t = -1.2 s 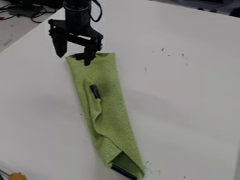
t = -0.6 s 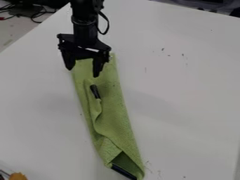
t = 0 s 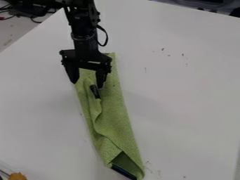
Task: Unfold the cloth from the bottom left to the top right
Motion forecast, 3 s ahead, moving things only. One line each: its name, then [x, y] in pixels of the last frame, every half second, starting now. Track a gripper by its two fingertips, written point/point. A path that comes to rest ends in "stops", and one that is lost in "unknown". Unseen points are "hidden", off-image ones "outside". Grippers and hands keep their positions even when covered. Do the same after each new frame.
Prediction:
green cloth: [106, 109] [107, 109] [107, 109] [106, 109] [104, 109] [104, 106] [115, 99]
black robot gripper: [74, 83]/[100, 88] [80, 87]/[105, 92] [86, 89]/[106, 93] [90, 92]/[102, 95] [96, 86]/[101, 87] [113, 67]/[118, 68] [151, 63]/[157, 64]

